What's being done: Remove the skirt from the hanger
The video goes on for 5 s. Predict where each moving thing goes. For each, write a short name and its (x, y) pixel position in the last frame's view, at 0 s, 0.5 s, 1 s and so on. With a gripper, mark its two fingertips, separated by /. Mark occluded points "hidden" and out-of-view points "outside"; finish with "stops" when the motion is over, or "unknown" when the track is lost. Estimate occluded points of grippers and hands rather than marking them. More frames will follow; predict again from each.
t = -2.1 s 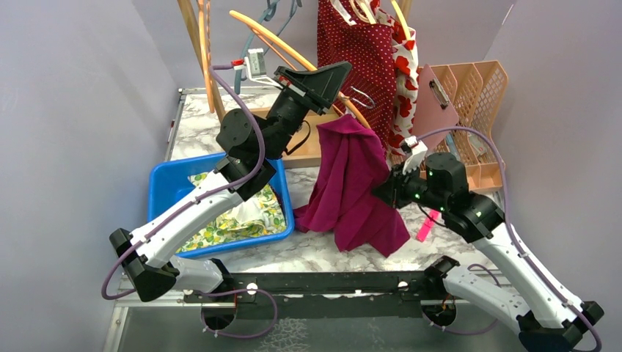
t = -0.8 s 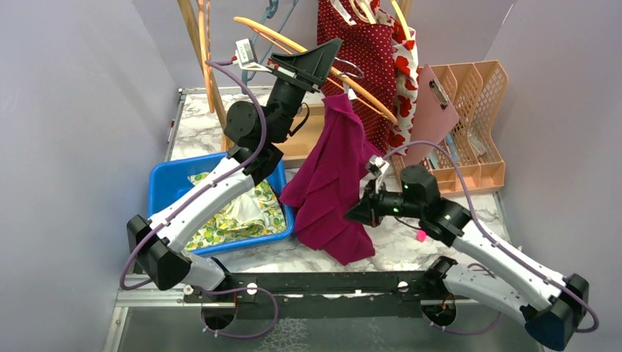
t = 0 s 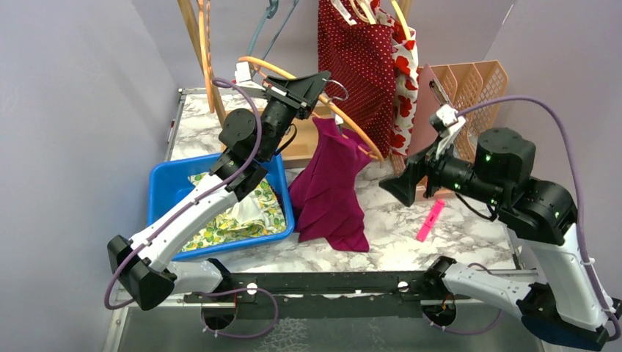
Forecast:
orange hanger with metal hook: (316, 104) (321, 121) (329, 131) (336, 134) (335, 133) (339, 135) stops
robot's left gripper: (327, 72)/(327, 71) (326, 93)/(326, 92) (314, 114)/(321, 97) (334, 149)/(348, 146) (335, 146)/(336, 146) (355, 129)/(355, 129) (327, 138)/(338, 134) (327, 133)/(339, 126) (317, 123)/(325, 118) (346, 128)/(352, 123) (354, 130)/(355, 130)
robot's right gripper: (380, 180)/(401, 160) (346, 160)/(356, 148) (344, 156)/(345, 155) (349, 155)/(350, 155) (346, 154)/(348, 153) (345, 155)/(346, 154) (345, 155)/(347, 154) (342, 151)/(343, 151) stops

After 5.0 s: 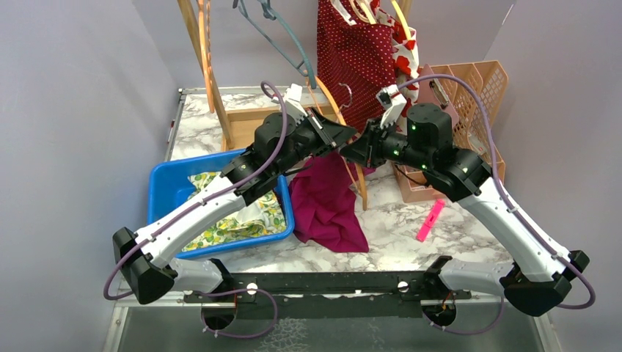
orange hanger with metal hook: (342, 137) (324, 138) (335, 148) (336, 149) (336, 148) (335, 148) (330, 145) (321, 144) stops
robot's left gripper: (354, 130)/(355, 130) (341, 133)/(341, 133) (349, 142)/(349, 142) (350, 144)/(350, 144) (347, 145)/(347, 145) (341, 145)/(341, 145) (338, 146)/(338, 146) (325, 151)/(325, 151) (321, 156)/(322, 156) (318, 164)/(318, 164) (325, 166)/(325, 166)
robot's right gripper: (342, 151)/(344, 150) (353, 137)/(369, 130) (338, 157)/(344, 143) (329, 154)/(332, 145) (333, 143)/(333, 143) (344, 142)/(344, 142) (338, 140)/(338, 140) (340, 141)/(340, 141) (334, 144)/(334, 144) (344, 123)/(344, 123) (338, 125)/(339, 125)

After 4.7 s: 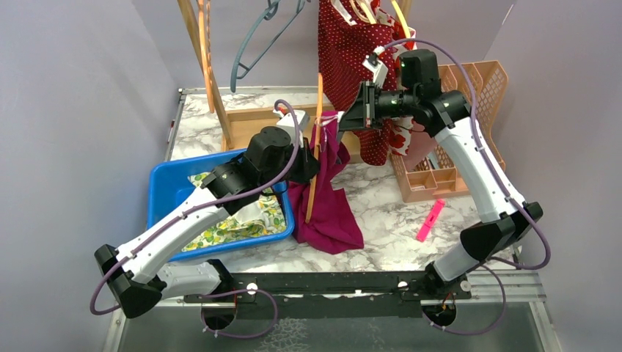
orange hanger with metal hook: (316, 148) (322, 146) (325, 137) (324, 123) (325, 120) (327, 105) (328, 83) (323, 63) (317, 44) (321, 39) (322, 39)
robot's left gripper: (321, 165)/(321, 165) (325, 167)/(325, 167) (336, 151)/(336, 151) (331, 115)/(331, 115) (334, 109)/(334, 109) (329, 107)/(332, 102) (281, 118)/(300, 103) (275, 140)/(301, 132) (288, 155)/(315, 154) (315, 180)/(341, 185) (314, 197)/(342, 205)
robot's right gripper: (335, 127)/(335, 127) (342, 122)/(342, 122) (337, 127)/(347, 128) (349, 159)/(357, 149) (341, 163)/(343, 159) (340, 154)/(340, 154) (332, 110)/(332, 110) (315, 54)/(315, 54) (311, 63)/(311, 63) (325, 80)/(345, 77) (391, 130)/(411, 115)

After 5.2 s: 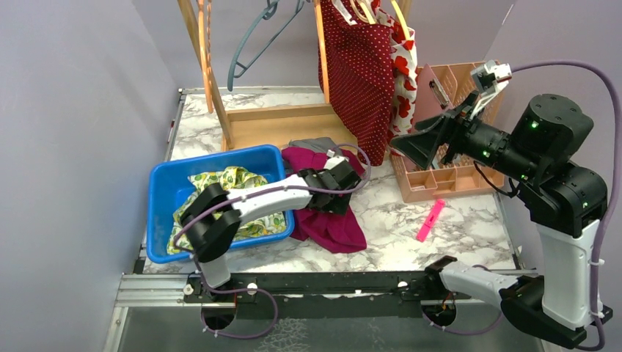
magenta skirt: (323, 197) (324, 198) (311, 167) (256, 164) (227, 166) (182, 161) (197, 175) (231, 186) (234, 191) (229, 195) (229, 195)
orange hanger with wavy bar: (206, 44) (206, 44) (206, 44) (205, 41) (203, 39) (204, 37) (204, 40) (207, 43) (212, 43) (218, 40) (219, 37)
robot's left gripper: (311, 199)/(337, 208) (325, 201)/(326, 202) (296, 153)/(297, 153) (217, 135)/(218, 134) (181, 143)/(182, 142) (143, 133)/(144, 132) (196, 156)/(196, 156) (236, 179)/(236, 178) (228, 201)/(231, 187) (194, 186)/(214, 161) (202, 135)/(231, 122)
robot's right gripper: (393, 138)/(414, 124) (403, 150)/(424, 135) (383, 146)/(405, 132) (374, 135)/(395, 126) (369, 130)/(390, 122) (366, 128)/(388, 118) (367, 129)/(389, 119) (372, 137)/(393, 127) (381, 138)/(403, 129) (380, 132)/(404, 123) (376, 71)/(403, 65)

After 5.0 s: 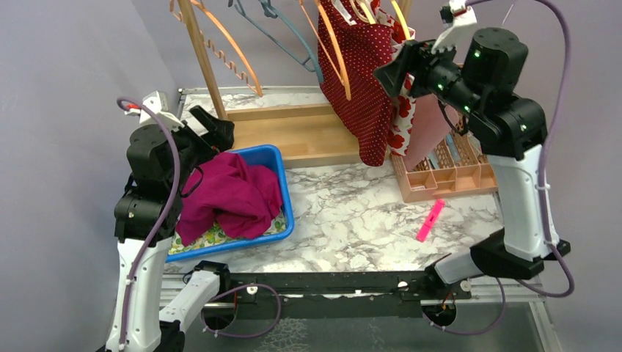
orange hanger with metal hook: (327, 37) (328, 36) (330, 34) (328, 34) (330, 34) (330, 36) (325, 38) (322, 39) (316, 40) stops
red polka-dot skirt: (357, 71) (357, 71) (357, 71) (346, 68) (349, 75) (363, 91) (375, 150) (379, 193) (375, 205) (378, 204) (362, 212)
cream plastic hanger: (361, 8) (361, 8) (361, 8) (354, 7) (353, 11) (364, 22) (362, 90) (358, 134) (354, 140) (355, 138) (362, 134)
orange hanger with wavy bar: (219, 37) (217, 38) (217, 41) (215, 42) (212, 43) (208, 44) (206, 44) stops
robot's left gripper: (203, 135)/(231, 122) (216, 132)/(243, 123) (221, 131)/(249, 125) (221, 130)/(250, 125) (228, 128)/(255, 123) (248, 126)/(271, 122) (312, 129)/(332, 131) (358, 115)/(377, 123) (375, 122)/(390, 130) (374, 111)/(378, 113) (376, 114)/(380, 116)
robot's right gripper: (376, 70)/(402, 65) (362, 52)/(387, 47) (362, 50)/(381, 47) (352, 48)/(363, 45) (358, 42)/(362, 41) (383, 60)/(388, 59) (391, 140)/(394, 138) (386, 174)/(388, 171) (388, 178)/(390, 176) (388, 170)/(402, 160) (392, 157)/(414, 144)

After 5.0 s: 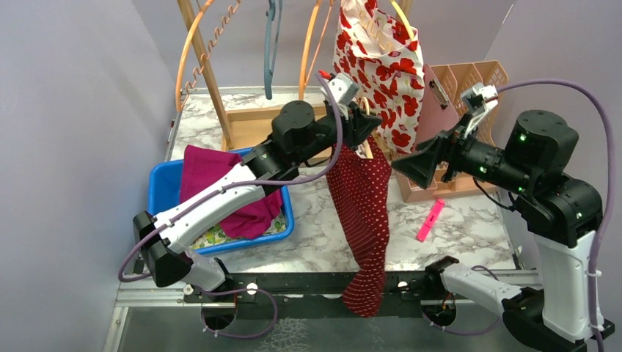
red polka-dot skirt: (362, 212) (329, 210) (313, 207) (311, 210) (314, 211) (322, 209) (300, 199) (316, 197) (341, 217) (360, 193) (346, 208)
cream plastic hanger: (363, 134) (351, 134) (355, 145) (356, 149) (360, 150) (364, 144) (355, 121) (357, 89) (339, 87) (313, 90) (303, 83)
robot's left gripper: (377, 114)/(380, 117) (365, 116)/(367, 119) (366, 124)/(367, 126) (365, 127)/(365, 129) (363, 130)/(364, 132) (346, 130)/(347, 131) (366, 75)/(367, 76) (350, 39)/(351, 40) (325, 26)/(326, 27) (291, 29)/(292, 29) (272, 24)/(273, 24)
robot's right gripper: (393, 157)/(414, 144) (373, 137)/(392, 138) (385, 143)/(403, 143) (393, 147)/(404, 147) (405, 151)/(405, 151) (412, 157)/(412, 157) (375, 157)/(375, 157) (386, 148)/(386, 148) (375, 154)/(375, 154) (378, 132)/(378, 132) (343, 169)/(356, 168)

